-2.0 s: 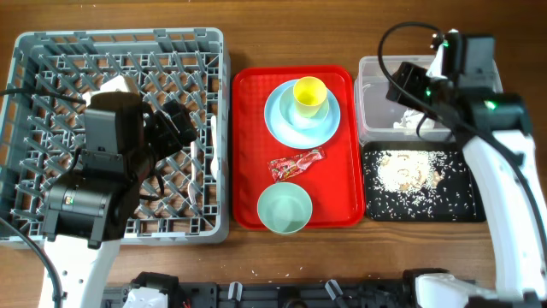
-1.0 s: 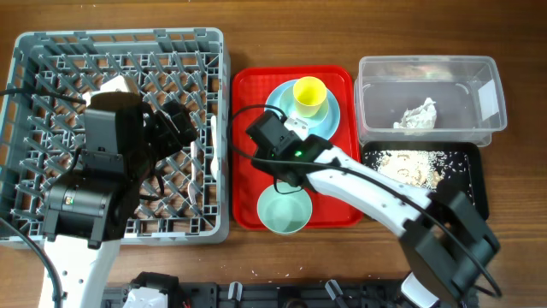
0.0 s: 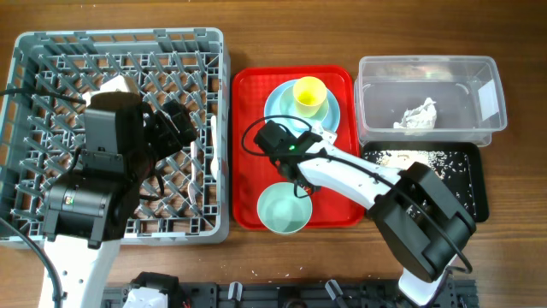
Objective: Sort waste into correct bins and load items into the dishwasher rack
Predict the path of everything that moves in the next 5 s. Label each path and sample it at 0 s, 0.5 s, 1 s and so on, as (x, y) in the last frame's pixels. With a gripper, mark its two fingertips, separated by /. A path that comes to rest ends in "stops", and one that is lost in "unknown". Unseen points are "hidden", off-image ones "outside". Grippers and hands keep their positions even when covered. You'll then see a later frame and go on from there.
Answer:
red candy wrapper: hidden (316, 171) hidden hidden (318, 174) (410, 113) (411, 96) (405, 96) stops
robot's left gripper: (138, 133)/(183, 111) (138, 133)/(183, 111) (138, 133)/(183, 111) (138, 133)/(183, 111) (138, 133)/(183, 111) (138, 134)/(183, 111) (138, 133)/(183, 111) (138, 133)/(183, 111) (138, 133)/(183, 111) (166, 103)/(191, 93) (289, 65)/(304, 64)
robot's right gripper: (302, 166)/(316, 173) (313, 145)/(325, 150) (317, 165)/(329, 184) (316, 171)/(322, 183) (321, 177)/(321, 177) (396, 114)/(396, 114) (436, 77)/(449, 98) (466, 60)/(499, 92) (473, 154)/(504, 185) (460, 200)/(463, 245) (480, 202)/(448, 243)

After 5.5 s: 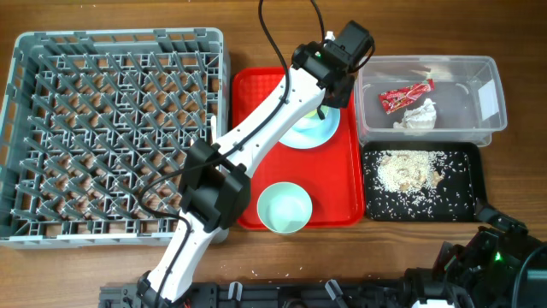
yellow cup: (309, 96) (306, 83) (297, 44) (235, 34) (195, 62) (187, 75) (189, 76) (184, 80) (176, 85) stops
robot's left gripper: (321, 92)/(333, 95) (318, 99)/(324, 101) (317, 90)/(317, 90) (216, 9)/(216, 9) (184, 55)/(184, 55) (177, 64)/(177, 64) (184, 64)/(184, 64) (166, 83)/(167, 70) (134, 56)/(160, 28) (179, 69)/(179, 69) (175, 85)/(175, 85)

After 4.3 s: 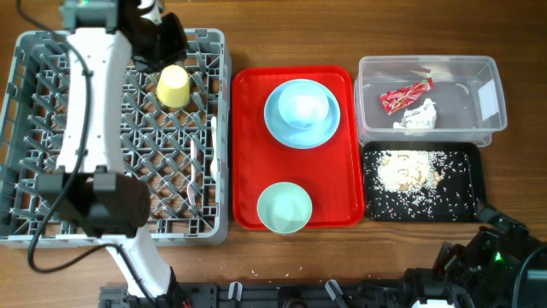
light blue bowl: (303, 105) (303, 105) (303, 105) (303, 105) (303, 105) (260, 99) (198, 113) (181, 140) (174, 148) (167, 161) (163, 169)
robot's left gripper: (185, 57)/(185, 57) (177, 83)/(177, 83) (169, 72)/(181, 68) (291, 74)/(311, 75) (321, 120)/(336, 123) (312, 108)/(312, 108) (213, 94)/(213, 94) (162, 125)/(163, 124) (143, 143)/(144, 129) (125, 144)/(127, 124) (261, 115)/(284, 112)

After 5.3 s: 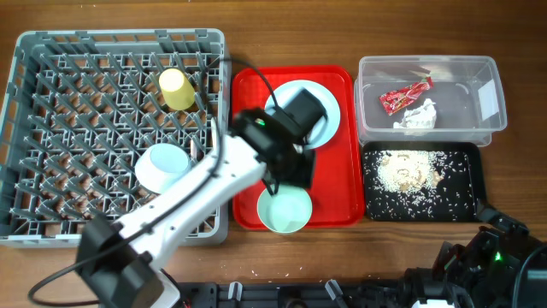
mint green bowl: (285, 207) (284, 208) (277, 209) (237, 146) (202, 110) (207, 114) (213, 119) (211, 120) (204, 118) (195, 121) (191, 126)
robot's left gripper: (287, 178)/(308, 181) (299, 213)/(318, 220) (300, 221)/(300, 221) (261, 114)/(261, 114) (158, 92)/(158, 92) (134, 93)/(134, 93) (216, 91)/(216, 91) (209, 119)/(209, 119) (203, 105)/(203, 105) (176, 119)/(178, 110) (155, 102)/(172, 79)

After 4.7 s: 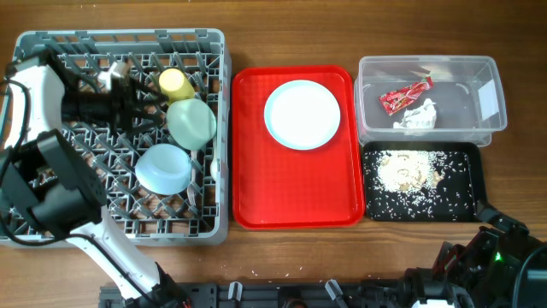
light blue plate: (302, 115) (302, 115) (302, 115) (297, 118) (285, 121) (285, 121) (279, 123) (262, 46) (220, 40) (211, 50) (198, 41)
robot's left gripper: (165, 120)/(169, 100) (221, 89)/(244, 79) (330, 107)/(349, 113) (276, 129)/(276, 129) (266, 117)/(268, 117) (319, 134)/(337, 138) (316, 138)/(317, 138) (283, 35)/(283, 35) (215, 17)/(215, 17) (202, 29)/(202, 29) (194, 22)/(194, 22)

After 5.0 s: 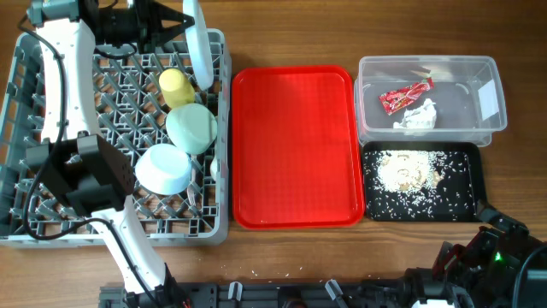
light blue plate: (198, 41) (197, 62) (202, 61) stops
robot's left gripper: (194, 22)/(194, 22) (195, 48)/(195, 48) (201, 48)/(201, 48) (194, 50)/(206, 34) (122, 73)/(165, 55) (41, 167)/(118, 160) (28, 253)/(118, 256) stops
robot's right gripper: (481, 203)/(448, 243) (481, 203)/(448, 243) (481, 203)/(448, 243) (481, 203)/(448, 243) (481, 203)/(448, 243) (481, 203)/(448, 243) (481, 203)/(448, 243) (485, 198)/(450, 236) (494, 144)/(515, 154) (399, 154)/(441, 158) (405, 149)/(461, 148)

